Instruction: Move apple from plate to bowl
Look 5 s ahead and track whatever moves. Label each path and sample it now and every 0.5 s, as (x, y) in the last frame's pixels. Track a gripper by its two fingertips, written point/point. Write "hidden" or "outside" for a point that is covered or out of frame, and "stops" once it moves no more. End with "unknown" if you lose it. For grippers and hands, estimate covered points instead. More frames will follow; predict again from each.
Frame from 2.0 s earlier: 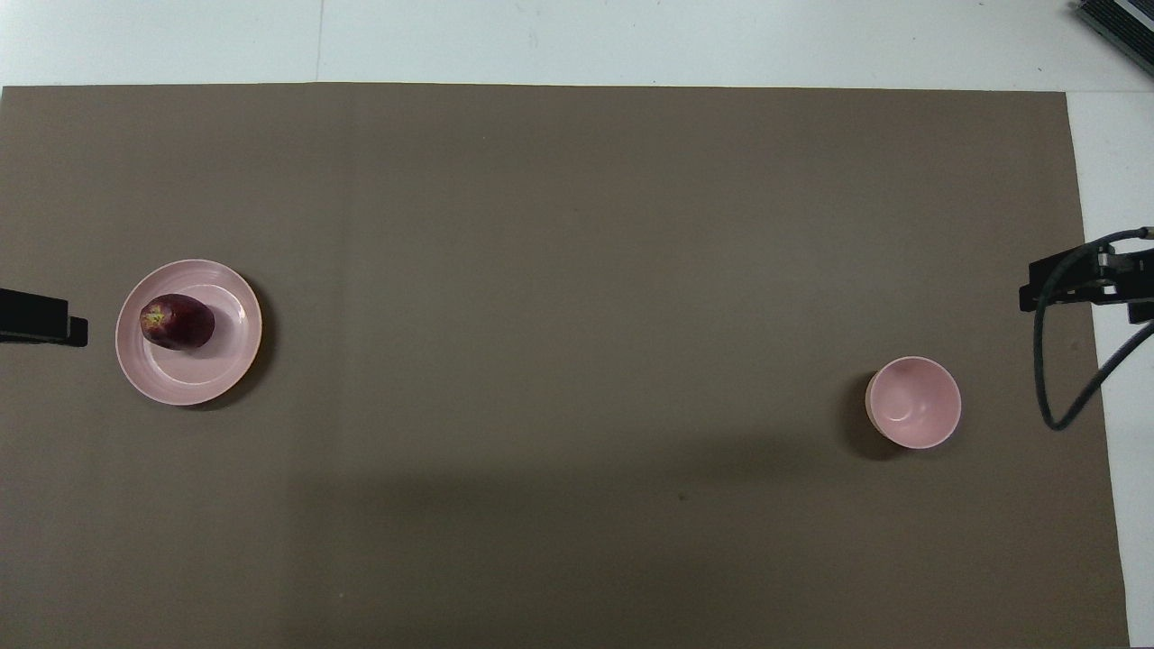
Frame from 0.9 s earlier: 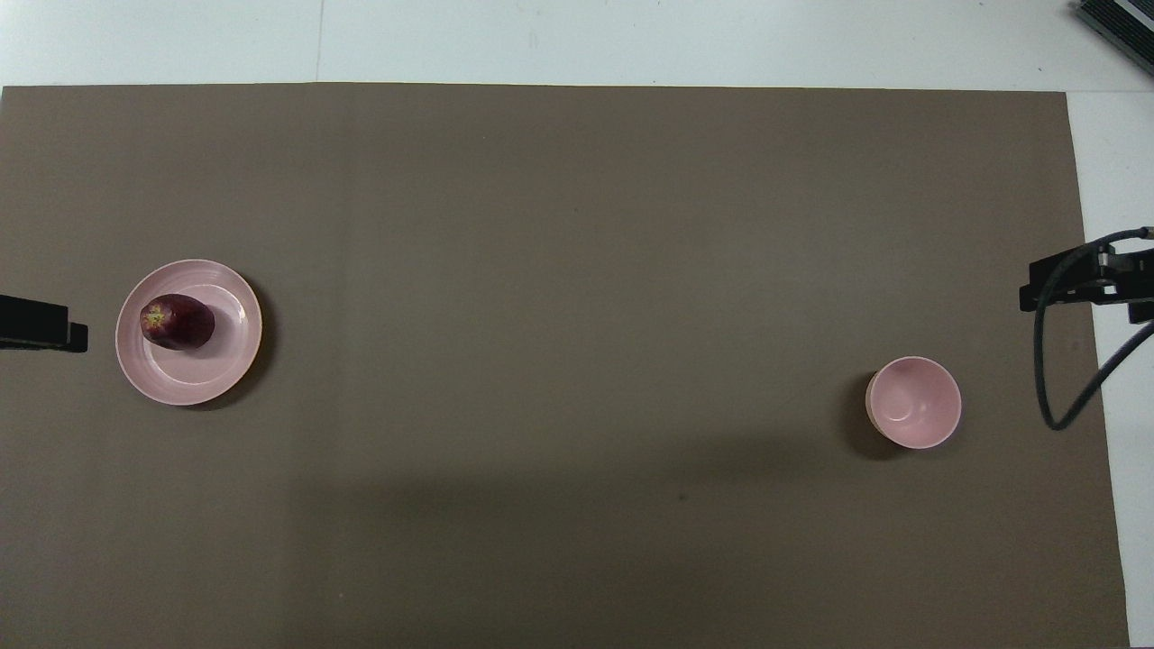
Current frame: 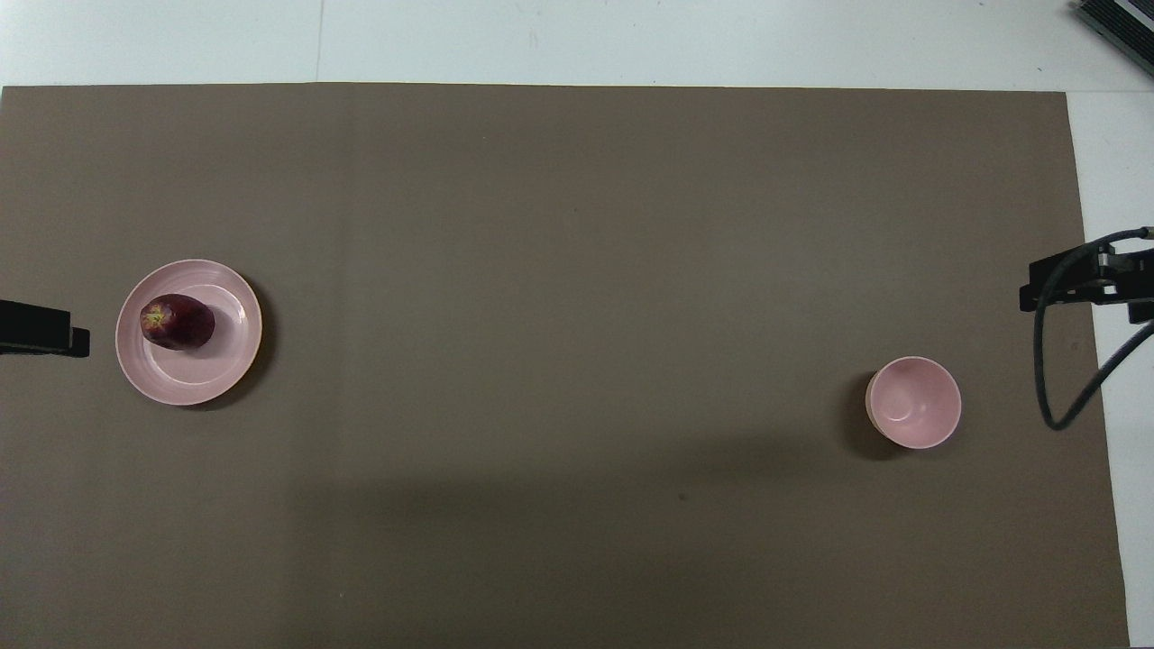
dark red apple: (177, 323) (177, 323) (177, 323) (177, 323) (177, 323) (177, 323) (177, 323) (177, 323) (177, 323) (172, 319) (155, 301)
robot's left gripper: (75, 345)/outside (75, 349)/outside (76, 351)/outside (71, 335)/outside (123, 306)/(37, 324) (127, 287)/(55, 309) (183, 310)/(119, 330) (196, 316)/(134, 336) (202, 314)/(140, 334) (202, 316)/(152, 331) (171, 288)/(119, 304)

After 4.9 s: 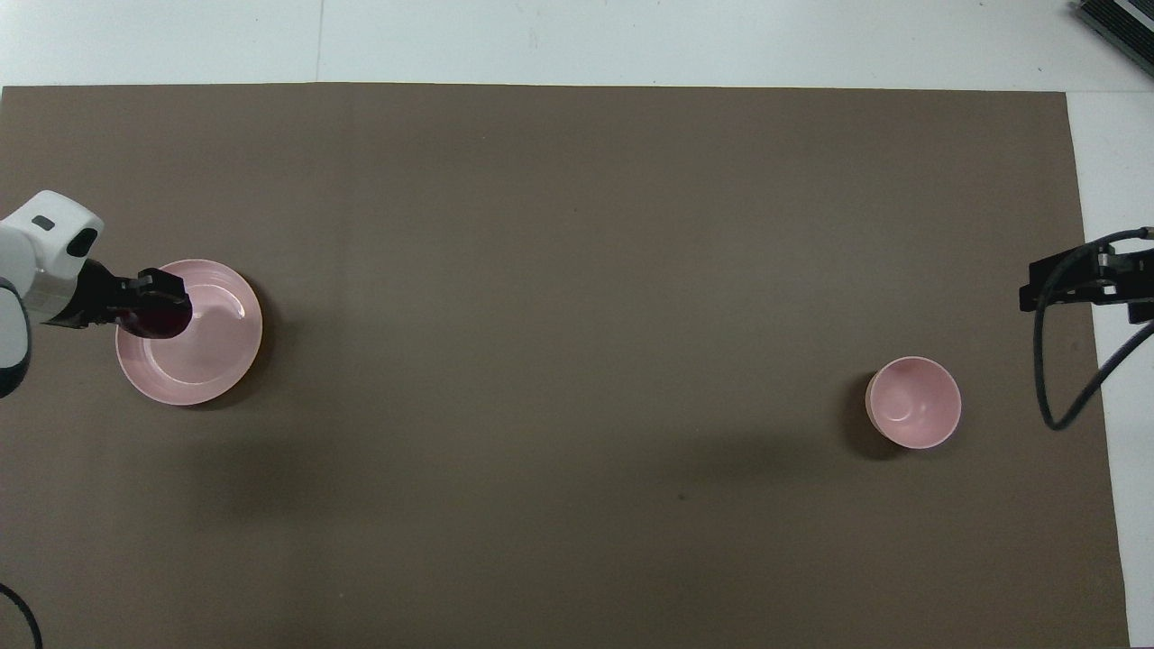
dark red apple: (155, 308) (156, 278) (168, 251) (200, 246) (232, 273) (337, 301) (430, 320) (477, 332) (494, 343) (505, 350) (505, 350)
robot's left gripper: (179, 301)/(126, 316) (166, 256)/(117, 280) (187, 230)/(153, 266) (218, 218)/(194, 260) (251, 253)/(235, 290) (353, 286)/(335, 318) (457, 294)/(429, 325) (506, 316)/(472, 344) (517, 323)/(483, 349) (541, 337)/(503, 361) (537, 333)/(500, 358)
robot's right gripper: (1131, 311)/(1028, 300) (1131, 311)/(1028, 300) (1067, 321)/(972, 316) (924, 373)/(851, 363) (793, 387)/(740, 335) (673, 401)/(635, 317) (588, 386)/(574, 294) (555, 376)/(550, 285) (537, 370)/(524, 276) (507, 398)/(490, 304) (499, 392)/(485, 318)

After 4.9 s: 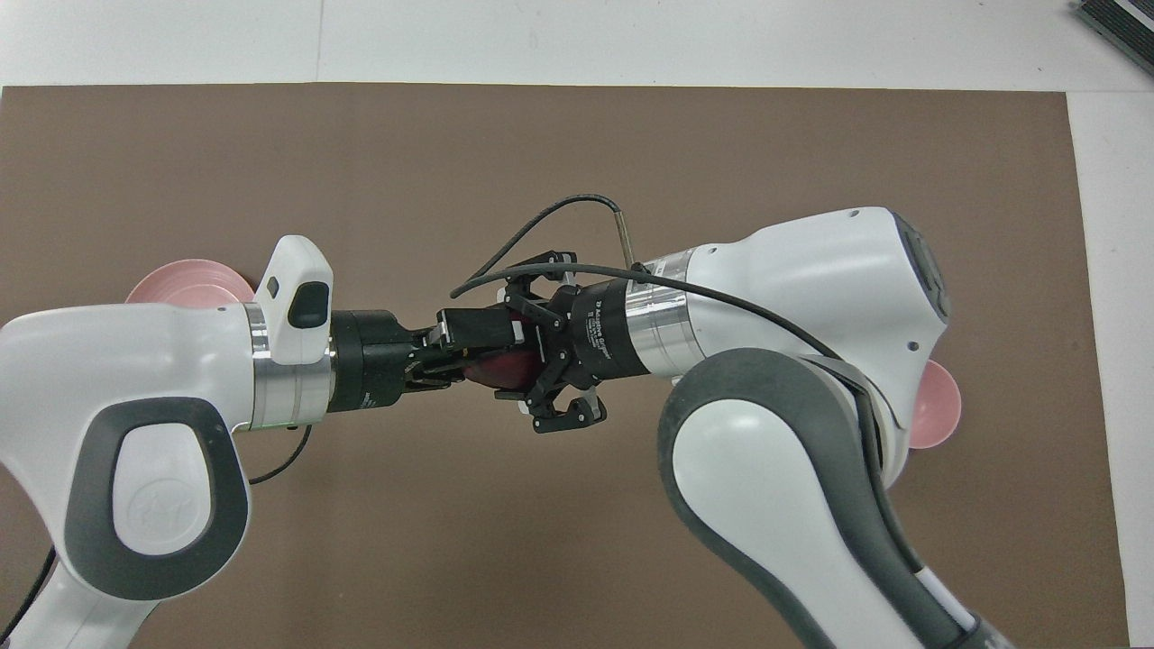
dark red apple: (505, 350) (505, 350) (560, 354) (630, 359) (744, 367) (863, 364) (926, 379) (921, 397) (905, 398) stops
robot's left gripper: (537, 334)/(500, 358) (539, 335)/(503, 360) (531, 345)/(480, 372) (469, 348)/(413, 373) (338, 346)/(265, 364) (268, 355)/(178, 365) (123, 332)/(17, 337) (102, 328)/outside stops
robot's right gripper: (499, 392)/(485, 318) (502, 395)/(487, 320) (559, 397)/(541, 329) (623, 399)/(602, 337) (756, 399)/(717, 350) (889, 372)/(832, 347) (972, 386)/(921, 368) (934, 405)/(888, 388) (943, 402)/(878, 380) (1014, 341)/(934, 329) (1108, 292)/(1012, 287)

